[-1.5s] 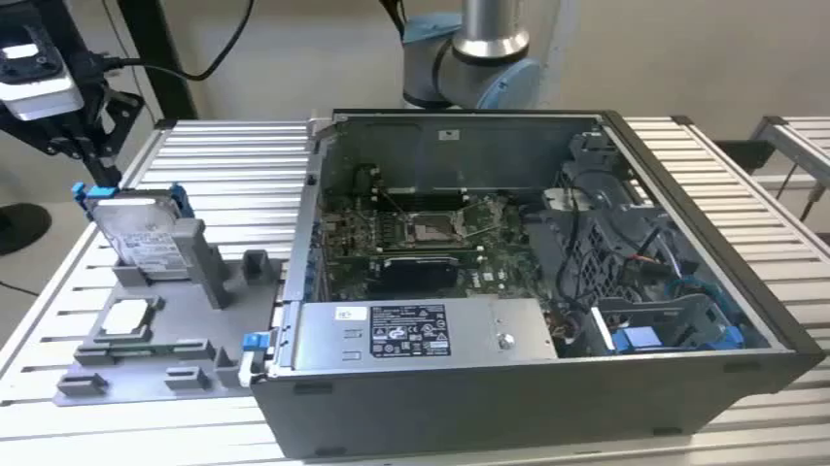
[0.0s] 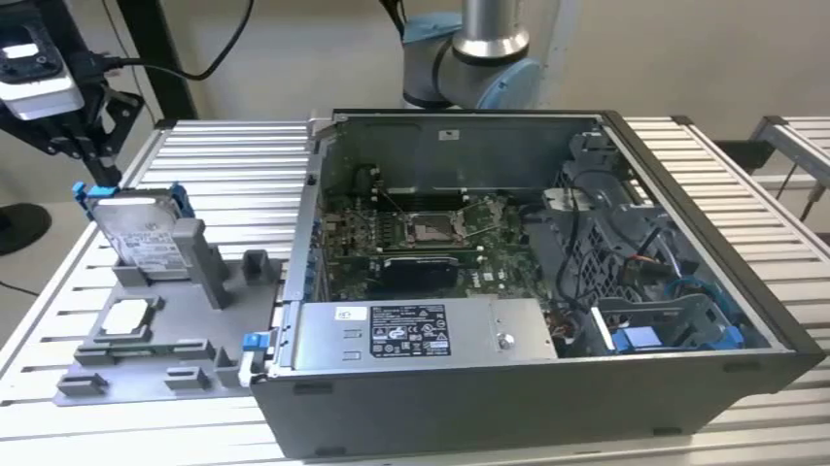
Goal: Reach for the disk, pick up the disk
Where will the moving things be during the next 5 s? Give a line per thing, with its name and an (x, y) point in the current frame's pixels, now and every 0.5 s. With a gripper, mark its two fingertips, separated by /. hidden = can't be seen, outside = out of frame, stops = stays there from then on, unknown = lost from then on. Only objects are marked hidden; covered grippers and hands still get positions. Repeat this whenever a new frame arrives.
black two-finger gripper: (106, 184)/(115, 181) (100, 180)/(109, 178) (94, 177)/(103, 174) (88, 173)/(97, 171) (86, 173)/(96, 171) (85, 173)/(94, 171) stops

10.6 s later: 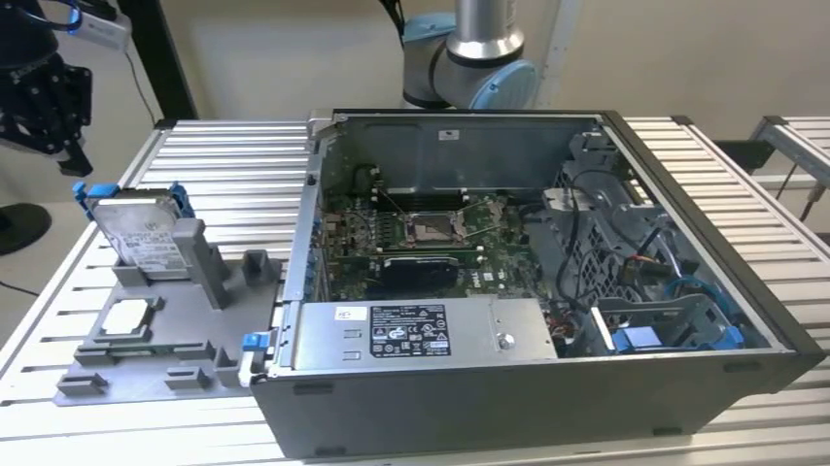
black two-finger gripper: (77, 176)/(82, 172) (78, 177)/(83, 173) (80, 177)/(86, 173) (81, 179)/(88, 174) (81, 181)/(90, 174) (81, 183)/(93, 174) (80, 187)/(97, 173) (75, 191)/(102, 166) (73, 193)/(104, 164) (77, 196)/(107, 167) (80, 199)/(110, 170)

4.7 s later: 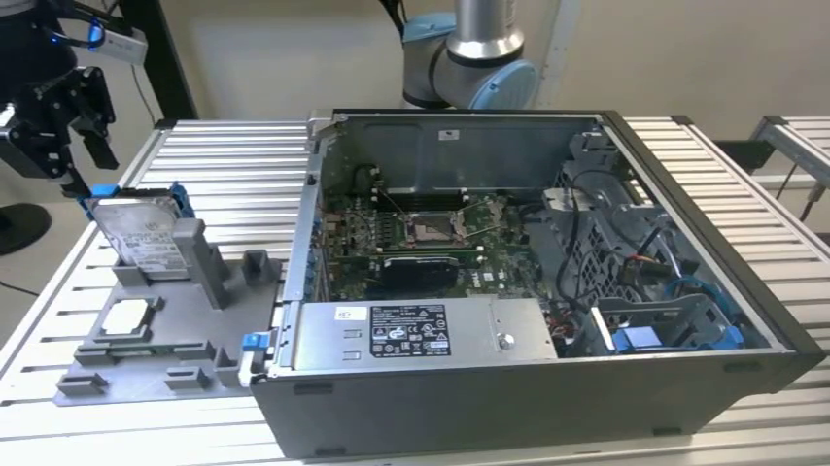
black two-finger gripper: (78, 197)/(108, 168) (82, 200)/(111, 171) (86, 204)/(115, 175) (92, 210)/(119, 180) (96, 214)/(124, 186) (99, 219)/(127, 192) (102, 224)/(130, 197) (106, 229)/(133, 203) (109, 235)/(136, 209) (113, 240)/(139, 214) (117, 246)/(143, 220)

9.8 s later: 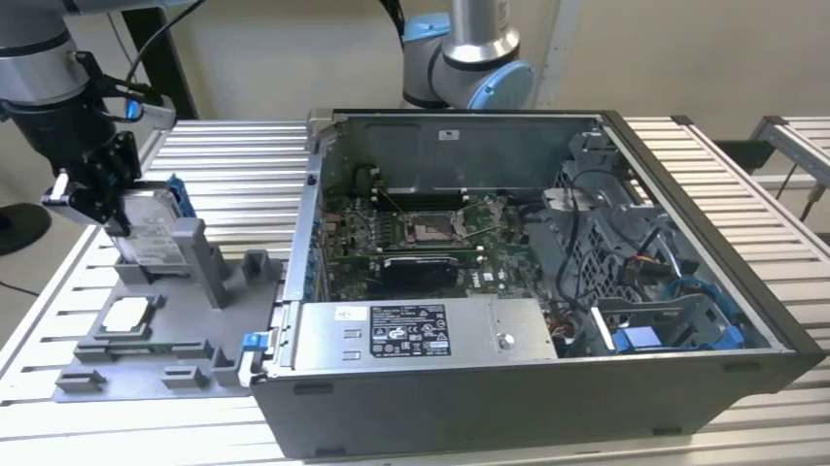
hard disk in blue caddy: (147, 227) (143, 219) (140, 212) (137, 205) (134, 198) (131, 190) (128, 182) (124, 175) (122, 169) (119, 162) (116, 156)
black two-finger gripper: (119, 236)/(131, 224) (114, 228)/(126, 216) (109, 220)/(121, 208) (104, 212)/(117, 200) (99, 204)/(112, 193) (94, 196)/(107, 184) (89, 189)/(102, 177) (84, 181)/(97, 170) (81, 175)/(94, 163) (77, 169)/(90, 157) (73, 163)/(86, 151)

